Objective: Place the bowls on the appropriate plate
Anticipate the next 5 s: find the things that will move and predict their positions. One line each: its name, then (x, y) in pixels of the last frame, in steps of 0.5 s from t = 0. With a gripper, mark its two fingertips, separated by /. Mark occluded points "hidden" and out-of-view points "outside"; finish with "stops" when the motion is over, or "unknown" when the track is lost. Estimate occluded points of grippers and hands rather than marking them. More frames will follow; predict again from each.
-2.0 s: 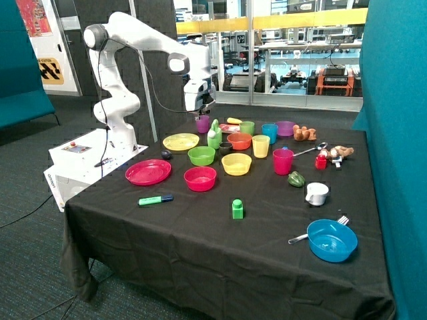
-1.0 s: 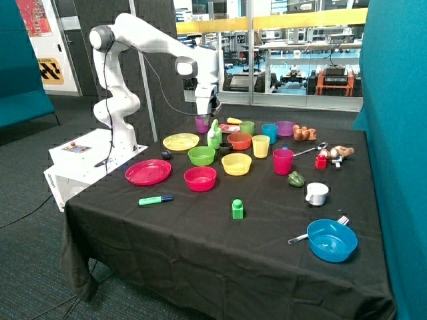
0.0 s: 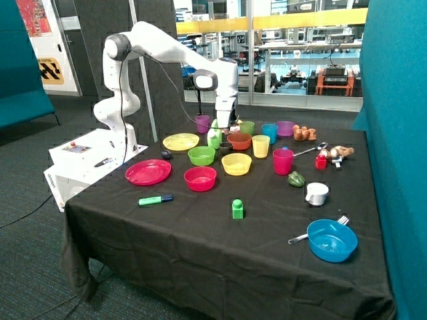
gripper: (227, 133)/(228, 131) (232, 139)/(233, 137) (234, 144)/(235, 140) (231, 149)/(233, 144) (231, 153)/(233, 148) (233, 154)/(235, 149) (233, 155)/(235, 151) (234, 157)/(236, 152) (236, 158)/(238, 154) stops

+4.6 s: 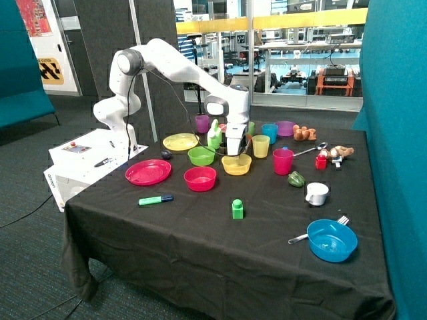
yellow bowl: (236, 164) (233, 157) (230, 149) (228, 142) (221, 134) (214, 126) (207, 117) (193, 119) (181, 123) (179, 125) (182, 129)
gripper: (238, 158)/(238, 156) (238, 157)/(238, 157) (235, 148)/(235, 148) (229, 135)/(229, 134) (223, 123)/(223, 123) (217, 116)/(217, 115) (208, 111)/(208, 111) (198, 113)/(198, 113) (186, 118)/(186, 117) (186, 119)/(186, 119) (189, 125)/(190, 125)

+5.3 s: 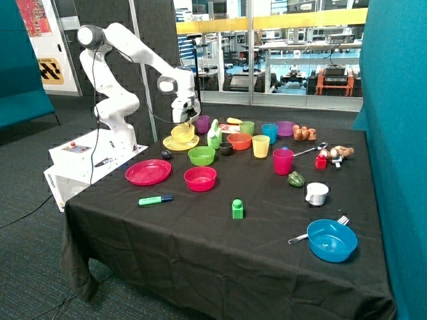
gripper: (189, 128)/(190, 128) (189, 130)/(190, 130) (188, 131)/(190, 130) (186, 132)/(191, 128) (188, 128)/(193, 124) (191, 127)/(195, 123) (194, 128)/(197, 125) (195, 130)/(197, 127) (196, 132)/(198, 130) (198, 137)/(200, 134) (197, 144)/(200, 141)

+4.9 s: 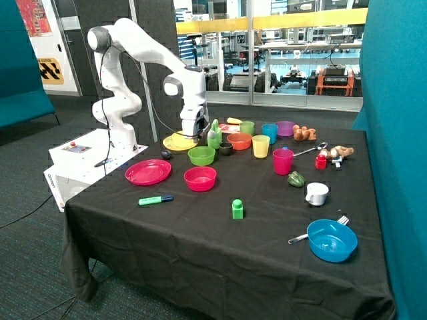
gripper: (197, 143)/(200, 140) (198, 150)/(202, 147) (203, 153)/(206, 150) (207, 156)/(210, 152) (206, 158)/(208, 155) (202, 161)/(205, 157) (198, 165)/(202, 161) (198, 168)/(201, 164) (197, 171)/(201, 166) (201, 174)/(205, 169) (204, 174)/(207, 171)

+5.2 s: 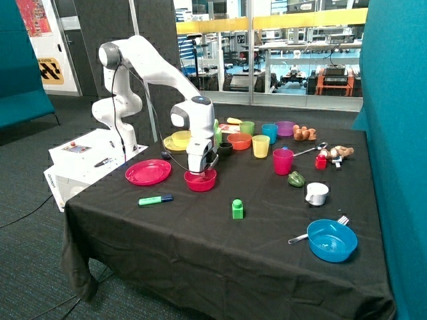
pink bowl: (200, 179) (198, 177) (197, 173) (193, 166) (190, 158) (182, 154) (168, 155) (153, 156) (147, 159) (146, 164) (148, 167)
gripper: (205, 174)/(206, 172) (203, 172)/(203, 172) (202, 166)/(202, 166) (202, 157)/(202, 156) (198, 150)/(198, 150) (189, 146)/(190, 146) (177, 145)/(178, 145) (162, 149)/(162, 149) (156, 153)/(156, 153) (156, 158)/(157, 158) (158, 161)/(158, 161)

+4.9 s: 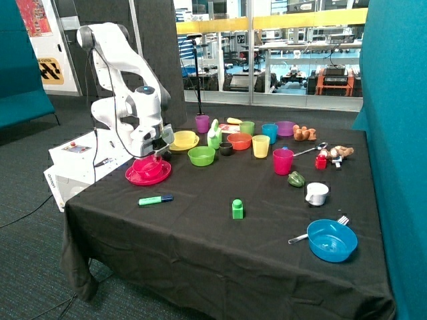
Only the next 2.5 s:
gripper: (157, 161)/(158, 160) (157, 163)/(160, 161) (152, 163)/(160, 158) (153, 156)/(163, 150) (159, 148)/(166, 143) (162, 140)/(167, 136)

